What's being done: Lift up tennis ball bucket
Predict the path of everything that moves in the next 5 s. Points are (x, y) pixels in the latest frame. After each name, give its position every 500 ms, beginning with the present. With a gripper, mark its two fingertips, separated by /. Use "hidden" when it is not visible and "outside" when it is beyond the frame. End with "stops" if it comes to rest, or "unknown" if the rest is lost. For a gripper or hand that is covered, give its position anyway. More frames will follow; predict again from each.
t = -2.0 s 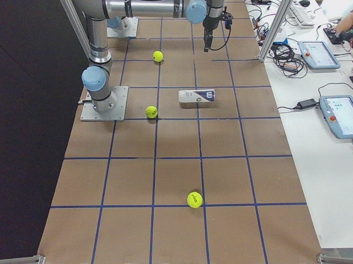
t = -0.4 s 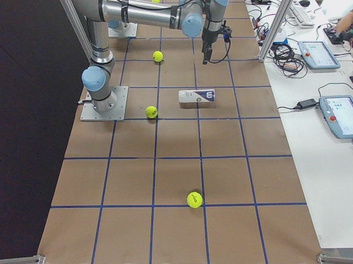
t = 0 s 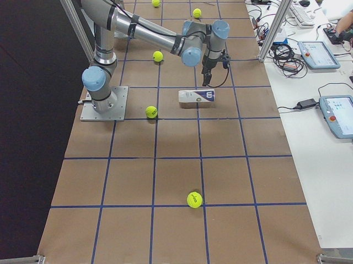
white tennis ball can: (197, 96) (197, 96) (197, 96) (199, 94) (207, 81) (217, 65) (219, 55) (217, 56) stops
robot's left gripper: outside outside outside outside outside outside outside outside outside outside (202, 3)/(207, 5)
robot's right gripper: (203, 75)/(204, 87) (200, 83)/(201, 95) (198, 88)/(199, 100) (197, 91)/(198, 100) (207, 85)/(209, 92) (216, 61)/(223, 65) (216, 49)/(225, 47) (213, 50)/(221, 47) (209, 55)/(219, 53) (208, 56)/(220, 53) (216, 48)/(230, 45)

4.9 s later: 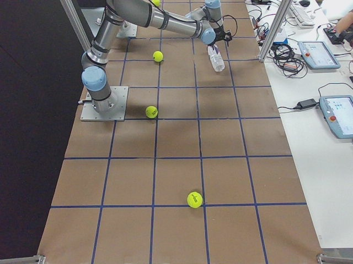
white tennis ball can: (216, 57) (216, 57) (216, 57) (216, 57) (216, 57) (216, 52) (217, 43) (217, 39) (217, 36) (218, 34) (219, 34)
robot's left gripper: outside/(206, 2) (206, 17)/(211, 16) (211, 34)/(216, 33) (210, 42)/(215, 41) (210, 47)/(213, 47) (213, 44)/(214, 44) (217, 32)/(217, 32) (218, 25)/(218, 25) (217, 24)/(217, 24) (216, 25)/(216, 28) (218, 16)/(218, 24)
robot's right gripper: (213, 49)/(227, 46) (224, 46)/(238, 48) (217, 44)/(226, 53) (209, 42)/(212, 54) (210, 41)/(211, 53) (210, 42)/(211, 53) (209, 40)/(210, 51) stops

